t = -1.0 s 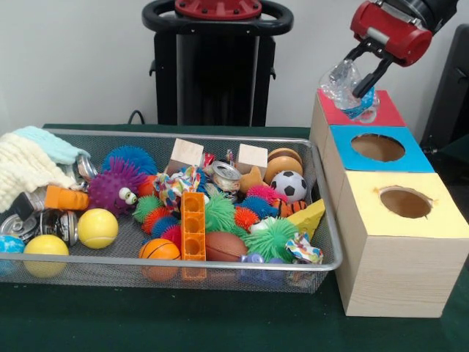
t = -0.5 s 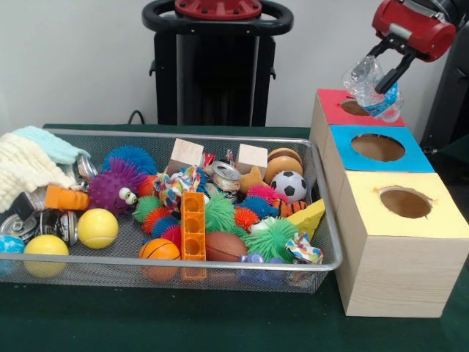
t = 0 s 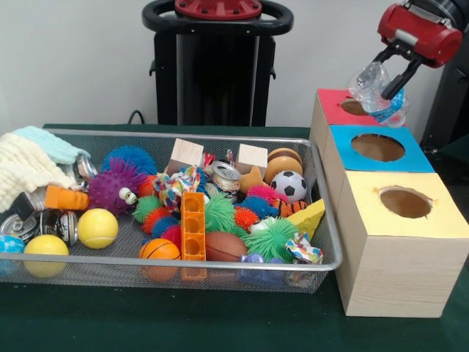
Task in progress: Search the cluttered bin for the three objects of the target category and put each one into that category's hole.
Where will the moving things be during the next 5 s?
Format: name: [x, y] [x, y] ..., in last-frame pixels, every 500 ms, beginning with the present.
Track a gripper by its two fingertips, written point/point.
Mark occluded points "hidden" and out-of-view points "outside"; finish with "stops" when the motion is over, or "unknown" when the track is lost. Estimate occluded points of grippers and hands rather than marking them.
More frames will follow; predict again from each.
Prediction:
crushed clear plastic bottle with blue label: [378, 95] [370, 102] [361, 109] [350, 118] [352, 122] [353, 123] [354, 125] [356, 128] [358, 128] [358, 129] [363, 131]
gripper: [377, 87]/[362, 78] [369, 94]/[355, 85] [360, 102]/[346, 92] [348, 114]/[335, 103] [349, 117]/[337, 107] [349, 117]/[337, 107] [351, 120]/[339, 110] [354, 121]/[341, 111] [356, 122]/[343, 112] [357, 123]/[345, 113] [369, 127]/[349, 113]

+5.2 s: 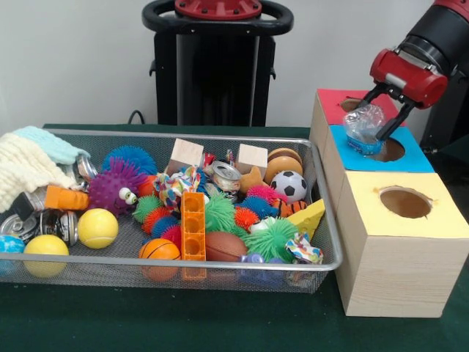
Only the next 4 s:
crushed clear plastic bottle with blue label: [365, 131] [370, 133] [379, 130] [383, 128] [381, 131] hidden hidden hidden hidden
gripper: [373, 129]/[352, 115] [381, 131]/[360, 117] [393, 121]/[371, 109] [400, 112]/[377, 101] [399, 115]/[375, 105] [397, 124]/[373, 113] [380, 115]/[357, 104] [301, 106]/[281, 95] [268, 99]/[247, 88]

